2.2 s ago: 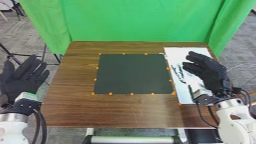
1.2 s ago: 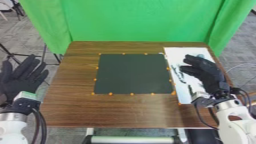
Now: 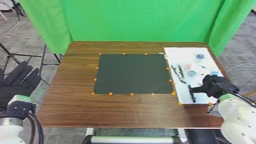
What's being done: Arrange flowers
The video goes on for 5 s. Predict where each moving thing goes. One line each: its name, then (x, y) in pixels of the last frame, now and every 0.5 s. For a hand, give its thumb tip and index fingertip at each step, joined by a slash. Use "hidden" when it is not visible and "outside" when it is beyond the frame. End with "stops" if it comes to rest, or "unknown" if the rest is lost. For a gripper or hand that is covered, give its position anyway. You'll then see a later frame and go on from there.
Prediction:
single dark green leafy sprig: (192, 94) (192, 94) (192, 94) (192, 96) (189, 98) (171, 87) (143, 75) (118, 75) (108, 83) (108, 85) (112, 84)
left robot hand: (0, 68)/(26, 62) (0, 69)/(26, 62) (0, 70)/(26, 63) (0, 70)/(24, 63) (0, 71)/(24, 63) (0, 71)/(25, 64) (0, 72)/(26, 66) (2, 72)/(28, 66) (6, 70)/(32, 64) (9, 68)/(35, 63) (11, 68)/(36, 64)
right robot hand: (191, 90)/(203, 81) (188, 96)/(198, 86) (188, 96)/(191, 88) (189, 99)/(191, 92) (187, 100)/(189, 94) (169, 90)/(171, 83) (141, 77)/(142, 70) (116, 77)/(116, 70) (107, 84)/(105, 77) (107, 85)/(105, 79) (112, 86)/(110, 79)

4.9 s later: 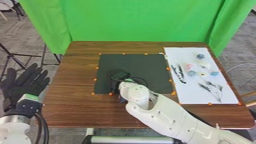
branched sprig with light green tufts: (212, 90) (212, 90) (212, 90) (212, 90) (212, 90) (212, 90) (212, 90) (212, 89) (212, 88) (188, 71) (145, 70)
left robot hand: (11, 68)/(36, 64) (12, 68)/(37, 63) (12, 68)/(37, 64) (8, 70)/(34, 65) (4, 73)/(30, 67) (1, 74)/(27, 67) (1, 74)/(27, 68) (1, 75)/(28, 68) (2, 75)/(29, 69) (4, 74)/(30, 68) (10, 74)/(36, 68)
right robot hand: (112, 86)/(110, 79) (112, 86)/(111, 78) (112, 85)/(111, 76) (129, 76)/(134, 67) (151, 64)/(161, 57) (196, 72)/(209, 66) (210, 86)/(222, 79) (212, 92)/(221, 85) (216, 92)/(219, 88) (192, 78)/(195, 74) (149, 77)/(152, 73)

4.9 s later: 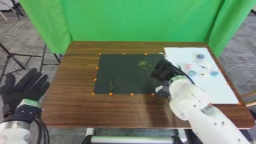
branched sprig with light green tufts: (148, 69) (133, 76) (127, 82) (128, 85) stops
left robot hand: (10, 74)/(36, 68) (11, 73)/(37, 68) (12, 73)/(38, 68) (15, 73)/(40, 67) (20, 73)/(44, 67) (21, 73)/(43, 68) (19, 74)/(41, 69) (17, 75)/(40, 70) (14, 76)/(38, 69) (14, 73)/(38, 66) (16, 69)/(41, 62)
right robot hand: (152, 76)/(155, 72) (137, 81)/(139, 76) (130, 85)/(131, 80) (132, 89)/(131, 83) (130, 90)/(129, 83) (129, 90)/(129, 83) (129, 90)/(130, 82) (129, 85)/(134, 75) (146, 72)/(154, 64) (176, 71)/(183, 64) (179, 78)/(184, 73)

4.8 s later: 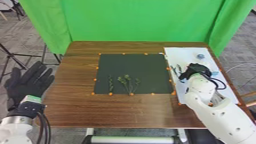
forked dark green sprig: (179, 74) (180, 74) (181, 75) (182, 75) (182, 77) (169, 69) (154, 78) (153, 81) (151, 83) stops
left robot hand: (16, 68)/(40, 62) (17, 70)/(41, 64) (18, 71)/(42, 66) (20, 74)/(44, 68) (19, 76)/(43, 70) (19, 76)/(42, 71) (21, 74)/(44, 70) (21, 75)/(43, 71) (20, 76)/(42, 72) (17, 76)/(40, 72) (15, 76)/(39, 72)
right robot hand: (180, 78)/(185, 72) (179, 79)/(183, 73) (179, 79)/(181, 74) (180, 79)/(180, 75) (184, 82)/(184, 78) (171, 74)/(173, 70) (154, 80)/(156, 76) (154, 84)/(156, 78) (152, 81)/(158, 75) (174, 73)/(181, 66) (190, 72)/(194, 64)

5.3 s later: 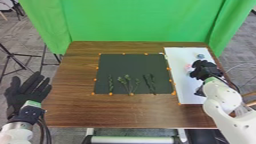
round pale blue flower: (190, 74) (188, 75) (185, 75) (149, 66) (114, 71) (107, 76) (105, 77) (103, 78) (103, 85) stops
left robot hand: (16, 77)/(39, 72) (16, 77)/(40, 72) (17, 77)/(40, 72) (21, 76)/(44, 72) (29, 72)/(50, 68) (33, 70)/(53, 66) (36, 69)/(54, 65) (39, 68)/(55, 64) (38, 68)/(54, 64) (34, 69)/(52, 66) (20, 71)/(41, 66)
right robot hand: (190, 75)/(193, 66) (188, 76)/(190, 69) (185, 78)/(187, 71) (150, 69)/(150, 62) (116, 73)/(115, 66) (110, 78)/(108, 71) (108, 80)/(106, 72) (106, 81)/(104, 73) (104, 84)/(104, 72) (112, 77)/(111, 66) (179, 67)/(183, 58)

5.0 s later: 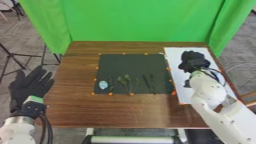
small white daisy: hidden hidden hidden hidden (158, 61) (141, 63) (113, 66) (111, 70) (111, 70) (111, 73) (112, 74)
left robot hand: (20, 71)/(41, 66) (18, 72)/(40, 67) (18, 75)/(39, 70) (18, 75)/(40, 71) (18, 74)/(41, 69) (21, 71)/(45, 66) (26, 68)/(49, 63) (28, 65)/(52, 60) stops
right robot hand: (179, 67)/(183, 58) (195, 74)/(199, 67) (199, 78)/(201, 73) (200, 80)/(202, 75) (174, 70)/(176, 65) (141, 65)/(142, 59) (113, 68)/(112, 61) (111, 72)/(109, 65) (111, 72)/(110, 66) (111, 73)/(109, 64) (111, 73)/(108, 63)

